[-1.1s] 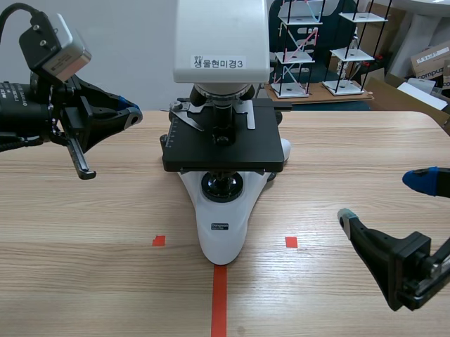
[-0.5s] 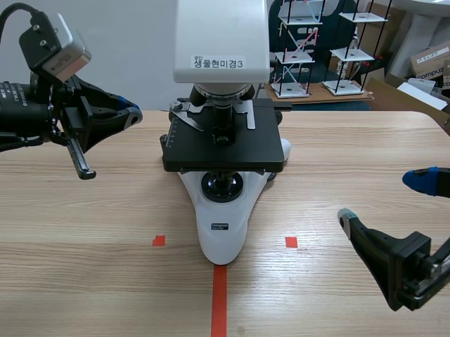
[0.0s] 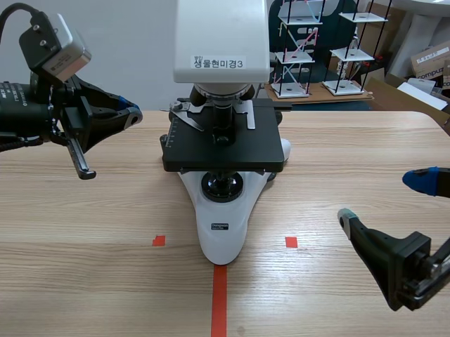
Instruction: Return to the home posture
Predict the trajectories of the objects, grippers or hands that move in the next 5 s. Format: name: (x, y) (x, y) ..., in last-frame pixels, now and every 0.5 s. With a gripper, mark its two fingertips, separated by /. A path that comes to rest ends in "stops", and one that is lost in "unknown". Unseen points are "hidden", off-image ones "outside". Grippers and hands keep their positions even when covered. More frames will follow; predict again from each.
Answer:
robot's left gripper: (138, 114)/(138, 114) (138, 111)/(138, 111) (40, 141)/(48, 150) outside outside outside outside/(15, 197) outside/(37, 221) outside/(34, 217) stops

